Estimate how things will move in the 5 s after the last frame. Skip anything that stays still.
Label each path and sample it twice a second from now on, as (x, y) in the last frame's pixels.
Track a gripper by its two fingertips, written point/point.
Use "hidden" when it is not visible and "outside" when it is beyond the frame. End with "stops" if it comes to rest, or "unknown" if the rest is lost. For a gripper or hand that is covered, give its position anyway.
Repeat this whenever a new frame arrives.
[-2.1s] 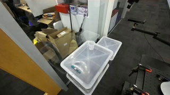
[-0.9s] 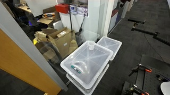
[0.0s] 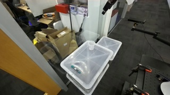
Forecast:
gripper: (108, 8)/(103, 13) (98, 15)/(93, 20) (89, 20)/(84, 24) (82, 26)/(77, 30) (79, 32)/(74, 37) (78, 33)/(74, 38) (78, 37)/(73, 42) (76, 45)/(70, 51) (75, 50)/(69, 56) (73, 54)/(68, 59) (72, 57)/(67, 62)

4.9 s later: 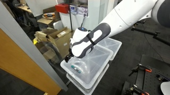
gripper: (72, 56)/(67, 62) (73, 59)/(68, 64) (75, 61)/(69, 65) (76, 61)/(70, 66) (77, 63)/(71, 67) (77, 64)/(72, 68) (78, 65)/(73, 69) (78, 66)/(73, 71) (78, 67)/(72, 71) (77, 68)/(73, 71) (76, 68)/(75, 69)

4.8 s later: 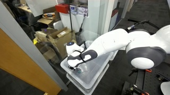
gripper: (76, 68)/(74, 70) (76, 68)/(74, 69) (73, 66)/(72, 66) (72, 63)/(71, 64) (75, 61)/(73, 62) (82, 59)/(80, 59) (87, 55)/(85, 55) (90, 51)/(88, 51) (90, 50)/(89, 51) (92, 48)/(91, 49) (98, 42)/(96, 43)

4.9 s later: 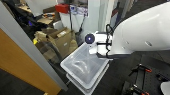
gripper: (97, 43)/(96, 43) (100, 39)/(98, 40) (101, 37)/(100, 37) (99, 34)/(98, 34) (96, 33)/(95, 33) (94, 34)/(93, 34) (93, 33)/(91, 34) (91, 33)/(90, 34) (92, 33)/(88, 34) (93, 33)/(87, 35) (96, 32)/(89, 35)

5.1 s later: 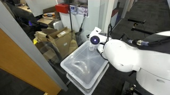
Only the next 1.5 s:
gripper: (96, 33)/(89, 35) (97, 33)/(90, 35) (95, 33)/(88, 36) (93, 34)/(86, 37)

